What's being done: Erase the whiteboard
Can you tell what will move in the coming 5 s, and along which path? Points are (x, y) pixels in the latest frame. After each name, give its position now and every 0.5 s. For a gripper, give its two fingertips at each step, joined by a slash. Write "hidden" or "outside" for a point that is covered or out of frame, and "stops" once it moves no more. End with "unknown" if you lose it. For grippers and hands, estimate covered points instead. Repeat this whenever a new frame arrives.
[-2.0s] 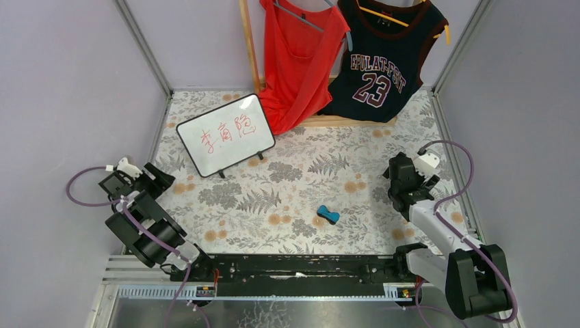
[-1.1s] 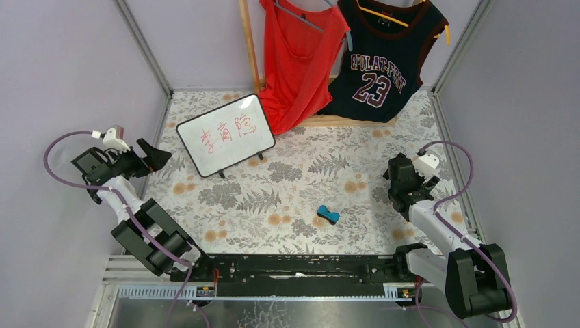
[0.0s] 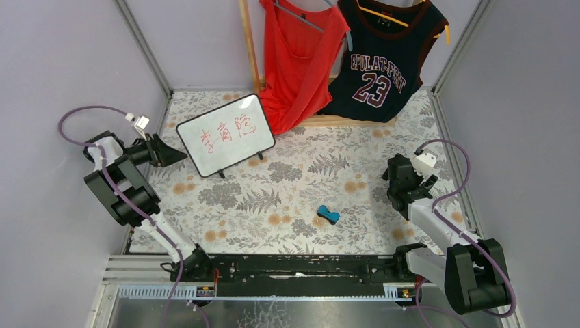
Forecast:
robot's left gripper: (180, 153)/(187, 154) (175, 146)/(184, 146) (181, 138)/(189, 138) (184, 135)/(192, 134) (186, 133)/(193, 133) (187, 132)/(193, 132) stops

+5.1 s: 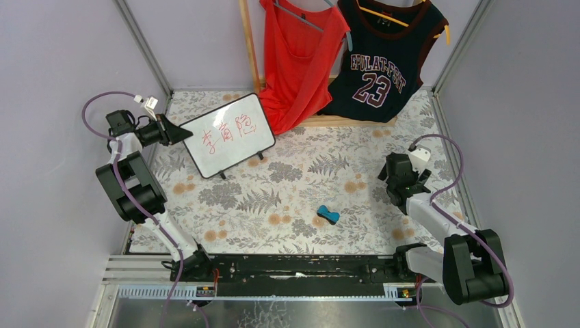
blue eraser: (328, 215) (328, 215) (328, 215) (328, 215) (327, 215) (325, 216) (324, 216) (324, 216) (324, 216) (324, 217) (315, 205)
robot's right gripper: (389, 171)/(410, 184) (351, 163)/(371, 166) (324, 209)/(344, 200) (318, 225)/(335, 214) (321, 224)/(337, 214) (321, 221)/(335, 211) (318, 218)/(333, 208) (317, 218)/(329, 210) (317, 219)/(326, 213) (320, 220)/(326, 216) (320, 211)/(320, 211)

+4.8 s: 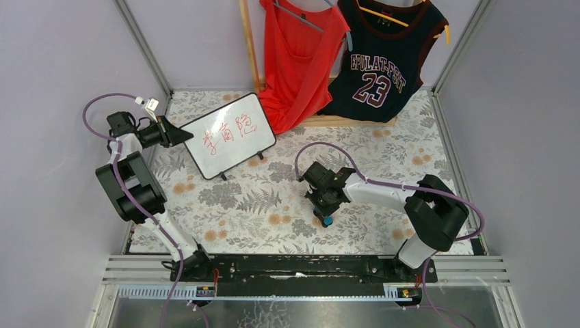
blue eraser: (324, 217) (302, 185) (255, 147) (250, 118) (254, 113) (254, 112) (240, 122) (232, 127) (247, 116) (248, 114) (234, 121)
robot's right gripper: (323, 217)/(323, 217) (301, 185)/(301, 185) (256, 147)/(256, 147) (252, 117)/(252, 117) (256, 112)/(256, 112) (253, 113)/(253, 113) (244, 117)/(244, 117) (231, 130)/(231, 130) (248, 116)/(248, 116) (248, 116)/(248, 116) (232, 125)/(232, 125)

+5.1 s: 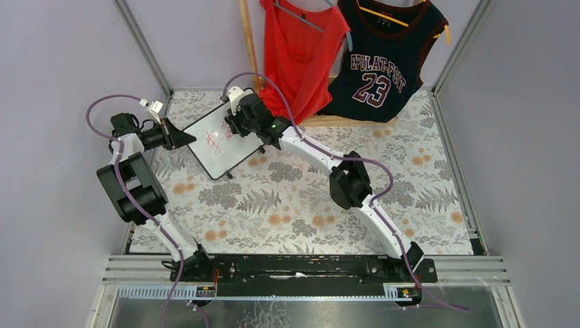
blue eraser: (232, 122) (249, 108) (249, 108) (241, 114) (245, 112) (243, 114) (232, 121) (247, 110) (249, 109) (236, 115) (232, 117)
robot's right gripper: (232, 124)/(232, 124) (247, 107)/(247, 107) (244, 109)/(244, 109) (231, 123)/(231, 123) (248, 110)/(248, 110) (245, 112)/(245, 112) (232, 123)/(232, 123) (248, 111)/(248, 111) (248, 110)/(248, 110) (236, 116)/(236, 116) (232, 119)/(232, 119)

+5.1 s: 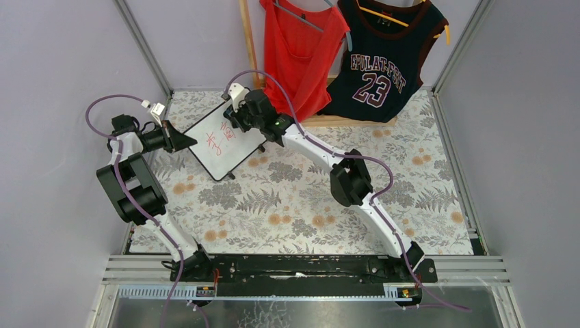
blue eraser: (231, 117) (248, 106) (250, 107) (234, 122) (231, 124) (241, 117) (251, 114) (254, 122) (241, 131) (246, 124) (253, 115)
robot's right gripper: (231, 119)/(231, 119) (244, 106)/(244, 106) (251, 107)/(251, 107) (234, 124)/(234, 124) (230, 128)/(230, 128) (242, 119)/(242, 119) (250, 114)/(250, 114) (253, 125)/(253, 125) (237, 136)/(237, 136) (248, 125)/(248, 125) (253, 116)/(253, 116)

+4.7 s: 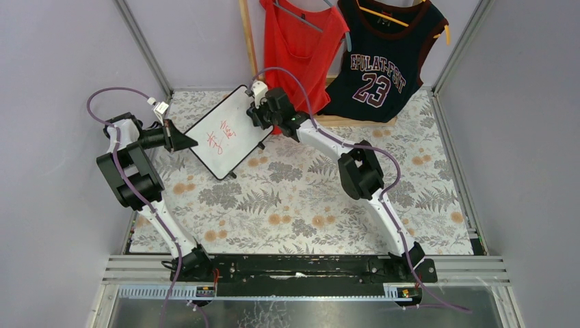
blue eraser: (254, 116) (253, 114) (249, 111) (228, 121) (212, 131) (225, 118) (225, 120) (210, 139) (206, 144) (224, 130) (231, 130)
robot's right gripper: (253, 117)/(253, 117) (251, 115)/(251, 115) (248, 113)/(248, 113) (228, 122)/(228, 122) (208, 139)/(208, 139) (229, 116)/(229, 116) (225, 121)/(225, 121) (208, 144)/(208, 144) (206, 149)/(206, 149) (226, 129)/(226, 129) (234, 129)/(234, 129)

